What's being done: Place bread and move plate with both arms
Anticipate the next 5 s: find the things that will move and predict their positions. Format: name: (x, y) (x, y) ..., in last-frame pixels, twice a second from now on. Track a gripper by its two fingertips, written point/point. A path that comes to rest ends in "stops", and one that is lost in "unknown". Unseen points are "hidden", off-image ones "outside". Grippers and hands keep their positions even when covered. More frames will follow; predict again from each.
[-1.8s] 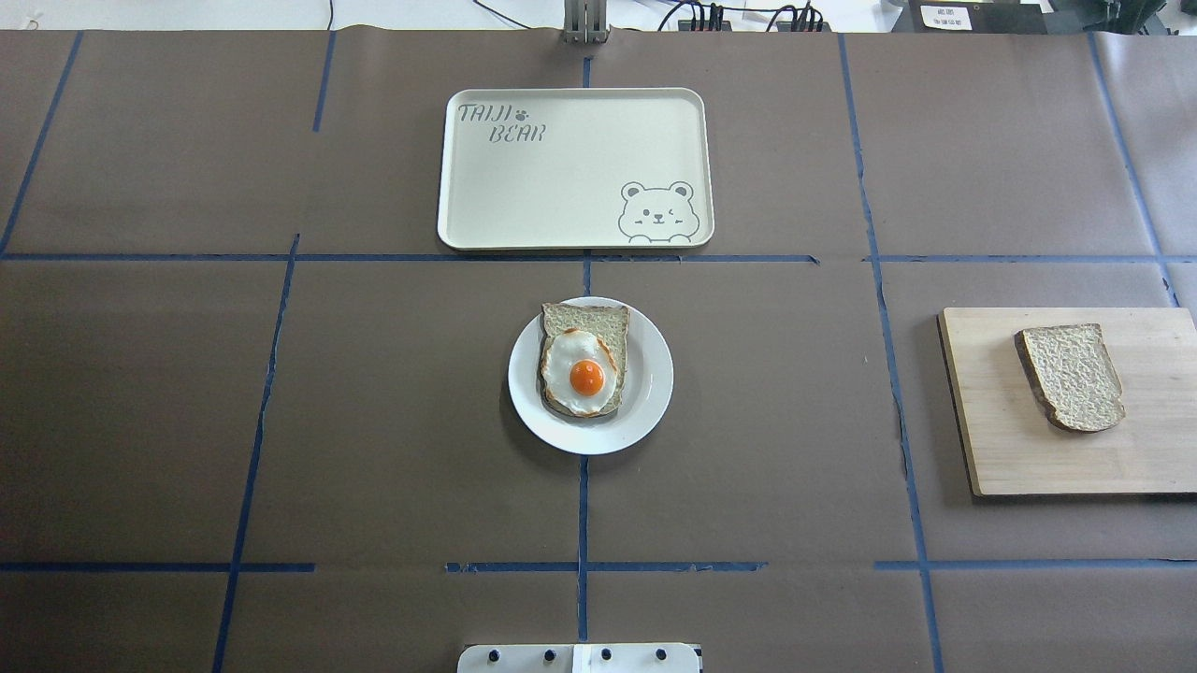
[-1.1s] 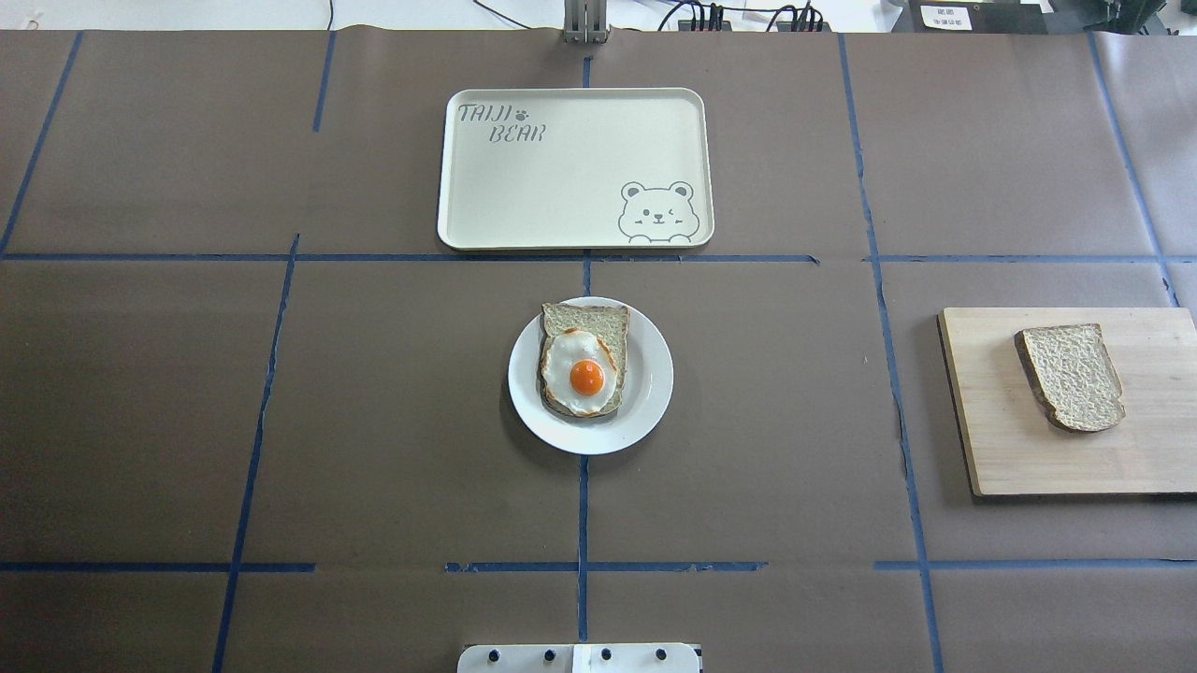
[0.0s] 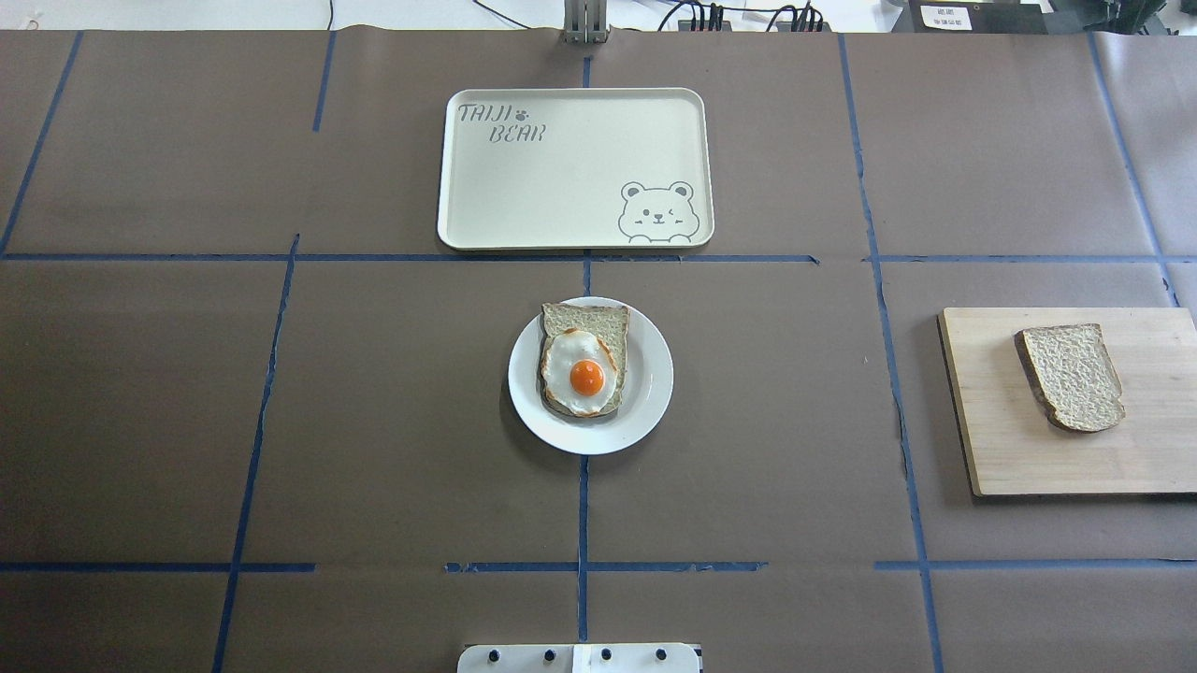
robot's right gripper: outside outside outside outside outside (1144, 301)/outside (1101, 341)/(1165, 348) (1094, 361)/(1149, 365) (1099, 368)/(1134, 370) (1098, 373)/(1125, 374) (1103, 373)/(1115, 373)

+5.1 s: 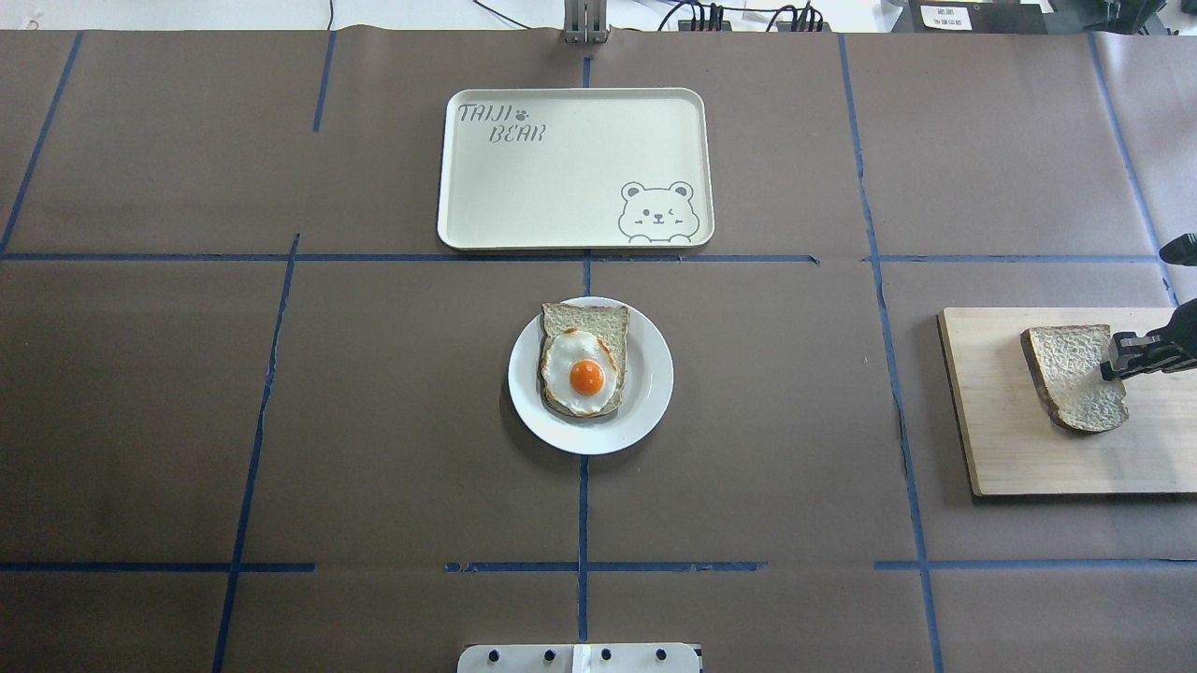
plain bread slice: (1075, 378) (1065, 364) (1005, 281) (874, 208) (652, 247) (571, 352) (584, 370) stops
robot's left gripper: outside outside outside outside outside outside outside outside (22, 277)/(82, 265) (168, 280)/(222, 255) (325, 319)/(364, 279)
robot's right gripper: (1106, 373)/(1112, 373) (1105, 360)/(1108, 360) (1078, 283)/(1081, 283) (919, 203)/(921, 204) (674, 253)/(676, 254) (603, 355)/(605, 356) (619, 378)/(622, 378) (619, 370)/(633, 374) (645, 309)/(698, 331) (741, 268)/(816, 279) (867, 243)/(949, 227)

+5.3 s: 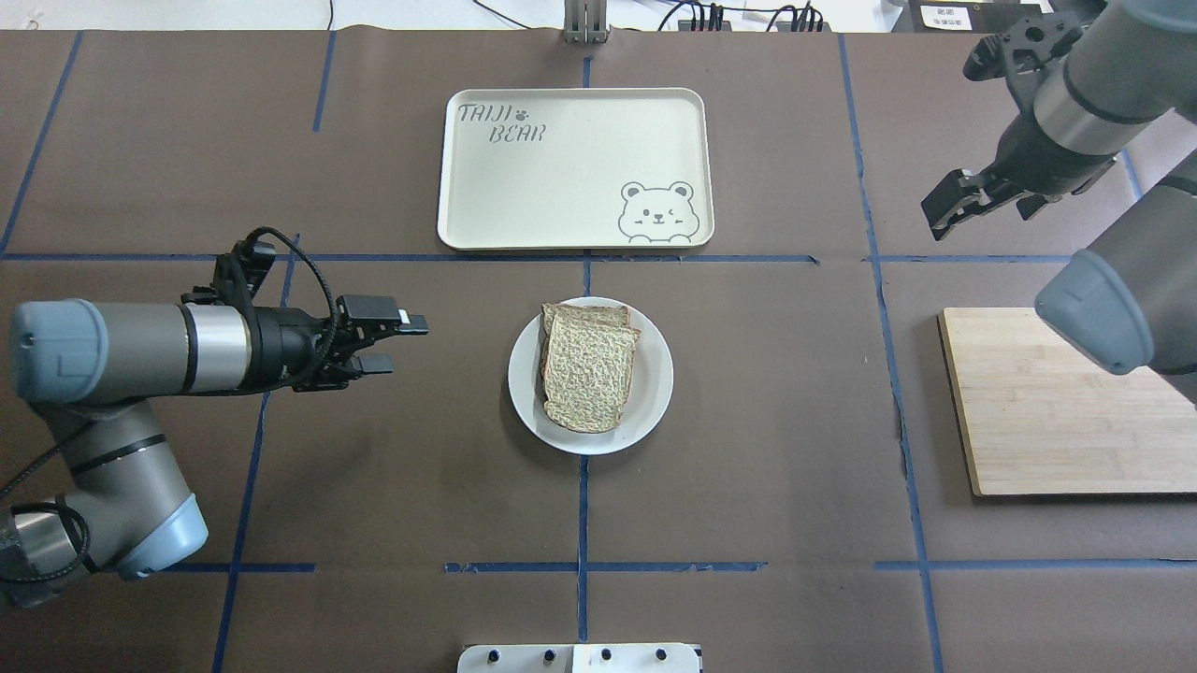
plain bread slice: (589, 372) (589, 372) (589, 372) (589, 372) (593, 371) (603, 364) (614, 336) (605, 234) (597, 132) (568, 120) (558, 120)
white round plate: (591, 374) (591, 374) (591, 374) (591, 374) (593, 374) (600, 371) (607, 348) (603, 248) (599, 148) (566, 135) (553, 135)
bread slice with fried egg: (584, 361) (584, 361) (584, 361) (584, 361) (586, 360) (592, 355) (596, 332) (583, 240) (571, 148) (543, 134) (534, 133)
robot's left gripper: (390, 364)/(424, 325) (480, 400)/(509, 370) (503, 399)/(524, 380) (513, 407)/(531, 390) (529, 405)/(546, 390) (541, 403)/(549, 396) (560, 379)/(562, 378) (573, 283)/(574, 281) (565, 189)/(565, 185) (532, 169)/(533, 166) (538, 177)/(538, 172)
robot's right gripper: (934, 235)/(1015, 215) (994, 236)/(1072, 215) (997, 237)/(1075, 218) (998, 238)/(1075, 218) (1000, 239)/(1077, 219) (1003, 238)/(1081, 218) (1039, 231)/(1117, 212) (1133, 253)/outside outside outside outside

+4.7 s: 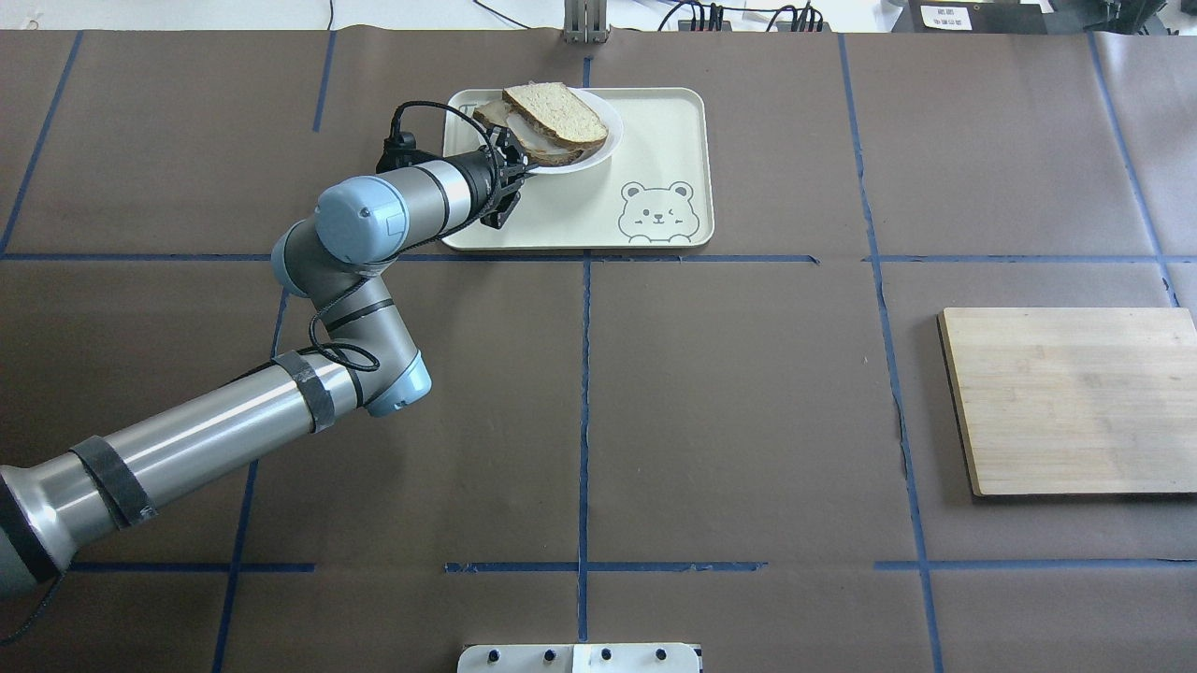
robot's left gripper: (532, 170)/(533, 168) (539, 189)/(541, 177) (459, 216)/(489, 163) (259, 181)/(319, 140) (13, 144)/(89, 131) outside outside outside outside stops

